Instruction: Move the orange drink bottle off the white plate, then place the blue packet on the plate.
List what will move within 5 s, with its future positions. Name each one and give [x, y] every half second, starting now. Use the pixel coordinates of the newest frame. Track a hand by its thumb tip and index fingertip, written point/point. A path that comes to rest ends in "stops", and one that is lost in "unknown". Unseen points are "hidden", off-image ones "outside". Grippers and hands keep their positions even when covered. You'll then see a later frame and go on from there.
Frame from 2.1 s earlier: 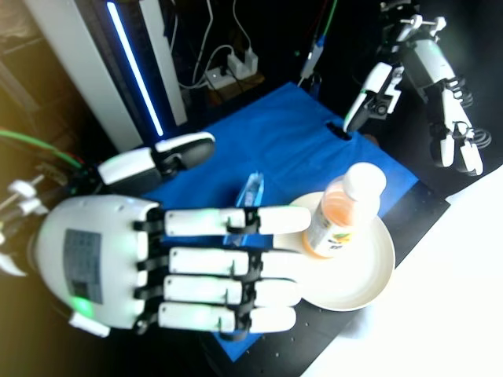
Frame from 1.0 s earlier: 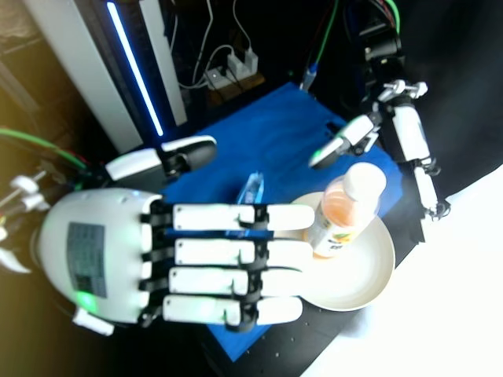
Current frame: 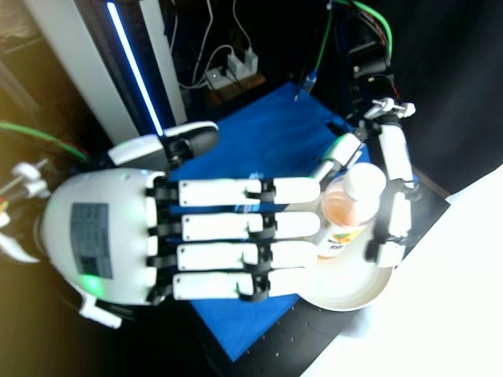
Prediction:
orange drink bottle: [342, 214] [343, 210] [334, 165] [326, 121] [304, 108] [293, 126] [290, 129] [287, 123] [284, 121] stops
left robot hand: [217, 132]/[319, 188] [216, 130]/[317, 188] [219, 133]/[321, 182] [222, 135]/[324, 176] [222, 134]/[320, 175] [222, 132]/[320, 171] [223, 130]/[320, 165] [223, 129]/[320, 153] [220, 140]/[310, 161] [216, 158]/[291, 187] [213, 176]/[276, 209]
right robot hand: [303, 193]/[373, 256] [307, 194]/[344, 239] [298, 149]/[335, 197] [289, 105]/[325, 155] [274, 90]/[300, 139] [269, 106]/[290, 151] [268, 110]/[288, 154] [268, 85]/[309, 153] [284, 63]/[349, 139] [310, 51]/[393, 113] [329, 41]/[426, 91]

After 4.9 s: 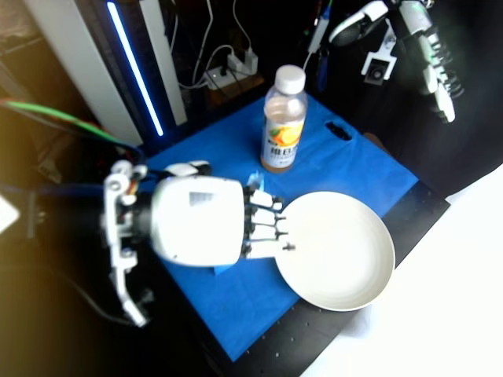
blue packet: [239, 222] [239, 222] [239, 222] [237, 223] [255, 198] [311, 196] [315, 232] [324, 236] [322, 244] [321, 251] [317, 248]
left robot hand: [212, 173]/[277, 207] [216, 190]/[275, 214] [233, 203]/[263, 214] [236, 206]/[256, 212] [253, 174]/[275, 182] [311, 173]/[336, 181] [315, 207]/[340, 215] [325, 214]/[347, 223] [324, 222]/[346, 231] [322, 229]/[343, 238] [309, 212]/[395, 232]
right robot hand: [331, 41]/[428, 93] [321, 39]/[416, 85] [322, 28]/[416, 75] [322, 35]/[416, 79] [321, 44]/[409, 86] [317, 43]/[407, 92] [317, 36]/[406, 92] [312, 43]/[395, 91] [311, 47]/[391, 86] [303, 35]/[383, 79] [304, 31]/[383, 79]

